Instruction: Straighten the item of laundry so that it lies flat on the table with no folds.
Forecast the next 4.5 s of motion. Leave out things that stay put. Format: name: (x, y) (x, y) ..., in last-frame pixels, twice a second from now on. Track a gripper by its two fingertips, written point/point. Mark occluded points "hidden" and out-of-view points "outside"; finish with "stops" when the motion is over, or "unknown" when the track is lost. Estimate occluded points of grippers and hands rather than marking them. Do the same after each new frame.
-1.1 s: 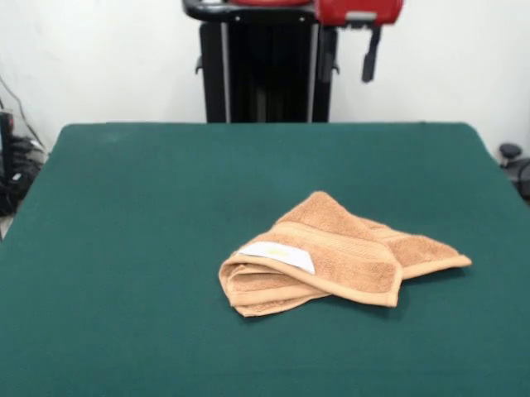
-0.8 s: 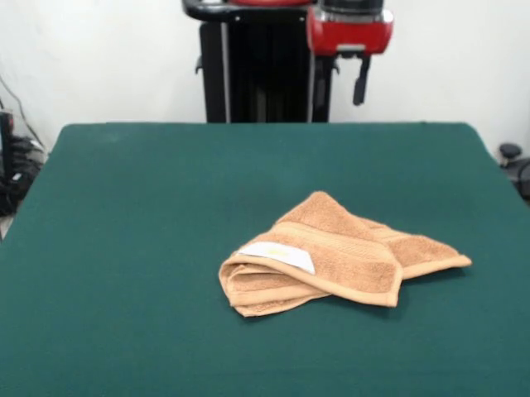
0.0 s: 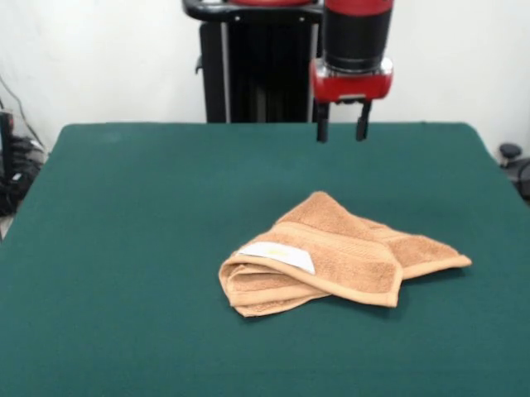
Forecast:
gripper: (359, 139)/(331, 140) (374, 147)/(346, 149) (383, 134)/(355, 137) (379, 148)/(349, 151) (362, 180)/(331, 181) (363, 166)/(329, 164) (366, 142)/(334, 140) (330, 160)/(298, 158) (341, 180)/(310, 180) (386, 186)/(356, 190)

